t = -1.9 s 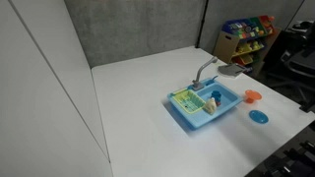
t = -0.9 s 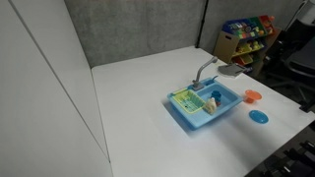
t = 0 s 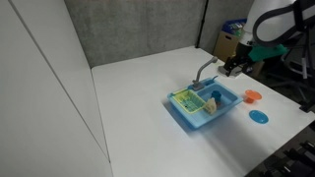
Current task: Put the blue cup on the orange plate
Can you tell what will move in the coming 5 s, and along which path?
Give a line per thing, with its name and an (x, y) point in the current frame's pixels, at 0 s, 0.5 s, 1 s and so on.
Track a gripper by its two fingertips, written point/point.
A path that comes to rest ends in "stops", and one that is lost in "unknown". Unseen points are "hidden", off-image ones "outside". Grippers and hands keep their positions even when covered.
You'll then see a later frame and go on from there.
small blue cup: (216, 95) (216, 95) (216, 95) (216, 95) (216, 95) (216, 95) (216, 95) (216, 95) (216, 90) (221, 80) (242, 76)
gripper: (243, 72)/(228, 76) (234, 81)/(219, 84) (228, 87)/(214, 89) (227, 89)/(214, 92) (226, 92)/(213, 94) (224, 91)/(212, 94) (220, 92)/(213, 93) (219, 92)/(214, 93) (219, 87)/(213, 88) (225, 76)/(219, 78) (246, 72)/(239, 73)

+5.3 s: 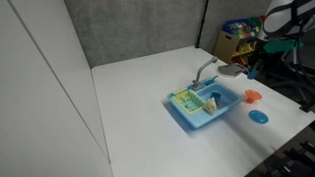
small blue cup: (253, 74) (263, 76) (263, 79) (262, 83) (261, 87) (259, 89) (256, 89) (254, 90) stops
gripper: (257, 71)/(250, 72) (269, 73)/(262, 73) (269, 76)/(261, 76) (268, 81)/(261, 81) (267, 85)/(260, 85) (264, 87)/(257, 87) (261, 87)/(255, 87) (260, 87)/(253, 88) (259, 89)/(253, 89) (261, 89)/(251, 89) (264, 86)/(249, 87)

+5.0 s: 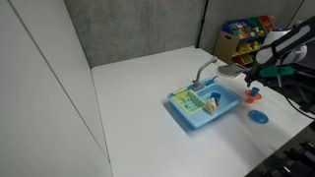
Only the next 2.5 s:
gripper: (264, 86)/(249, 87) (268, 76)/(253, 78) (281, 63)/(265, 66) (287, 46)/(272, 51) (295, 34)/(285, 40) (313, 17)/(300, 22)

